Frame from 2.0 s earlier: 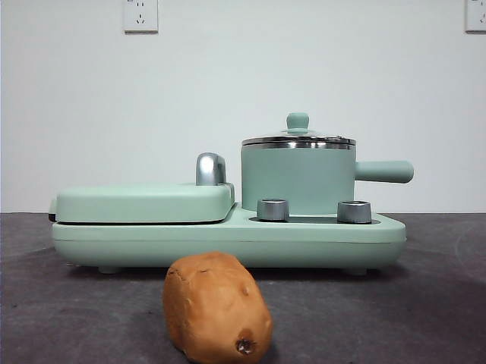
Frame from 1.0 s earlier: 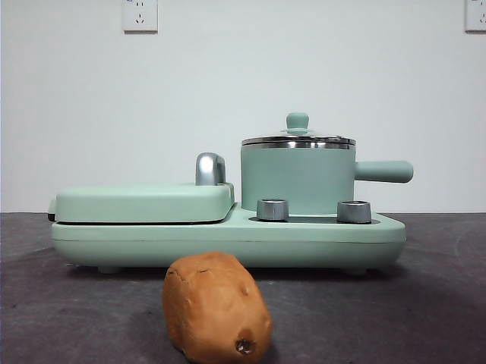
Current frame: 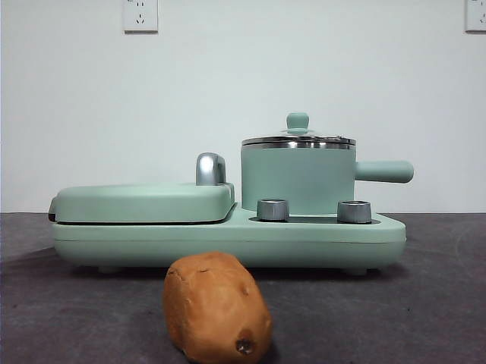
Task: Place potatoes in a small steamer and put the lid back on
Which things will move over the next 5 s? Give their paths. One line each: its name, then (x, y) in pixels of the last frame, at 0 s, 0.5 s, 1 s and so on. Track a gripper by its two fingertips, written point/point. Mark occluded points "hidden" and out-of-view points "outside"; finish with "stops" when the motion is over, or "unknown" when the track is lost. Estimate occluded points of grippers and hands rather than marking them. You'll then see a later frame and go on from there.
glass lid with green knob: (298, 134) (298, 134) (298, 134) (298, 134) (298, 134) (298, 134) (298, 134) (298, 134) (288, 98) (232, 64) (183, 62)
left gripper: outside outside (81, 26)/(114, 0) (174, 53)/(221, 0) (253, 89)/(309, 51) (276, 125)/(330, 111) (283, 128)/(322, 120) (288, 127)/(314, 124) (278, 88)/(302, 83) (222, 50)/(247, 47) (175, 48)/(200, 47)

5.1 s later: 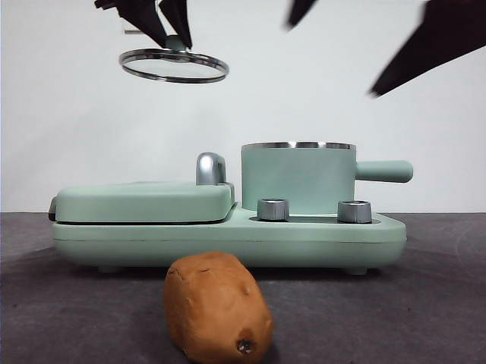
orange-brown potato: (217, 308) (217, 308) (217, 308) (222, 302) (235, 264) (262, 124) (297, 74) (298, 117) (300, 140) hidden hidden
glass lid with green knob: (174, 63) (144, 65) (121, 67) (116, 67) (115, 67) (117, 67) (119, 67) (121, 67) (127, 66) (130, 66) (131, 66)
left gripper: (166, 49)/(191, 49) (135, 52)/(161, 52) (113, 54)/(138, 54) (108, 54)/(133, 55) (108, 54)/(132, 55) (109, 54)/(133, 55) (112, 54)/(136, 55) (113, 54)/(137, 55) (119, 54)/(143, 54) (123, 53)/(147, 53) (123, 53)/(148, 53)
right gripper: (289, 27)/(372, 94) (167, 169)/(278, 199) (157, 282)/(270, 283) (163, 319)/(260, 304) (196, 281)/(270, 255) (235, 135)/(291, 121) (276, 80)/(319, 74) (282, 123)/(317, 115) (285, 154)/(318, 148) (284, 165)/(318, 161) (276, 139)/(318, 139)

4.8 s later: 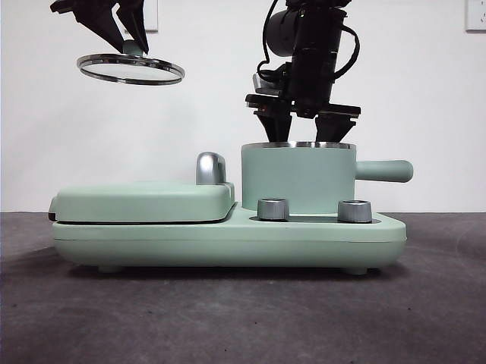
glass lid with green knob: (131, 66) (131, 66) (135, 66) (146, 65) (174, 62) (217, 55) (255, 72) (284, 95) (296, 118) (299, 131) (299, 134)
left gripper: (123, 53)/(147, 53) (124, 53)/(148, 53) (127, 53)/(151, 53) (137, 51)/(162, 51) (164, 47)/(190, 46) (206, 37)/(233, 36) (243, 55)/(271, 53) (272, 82)/(299, 79) (285, 107)/(310, 104) (288, 122)/(313, 119) (289, 127)/(314, 124)
right gripper: (280, 165)/(320, 162) (271, 107)/(314, 111) (286, 40)/(336, 53) outside outside outside outside outside outside outside outside

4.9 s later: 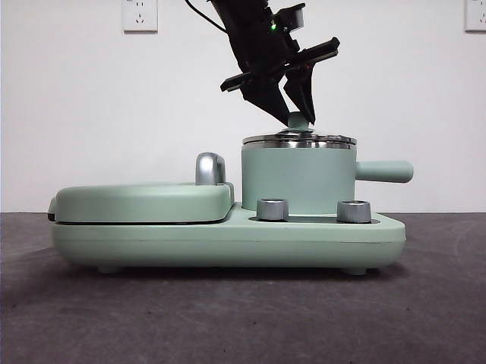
left gripper: (289, 127)/(314, 124) (289, 127)/(314, 125) (252, 85)/(292, 74) outside outside outside outside outside outside outside outside

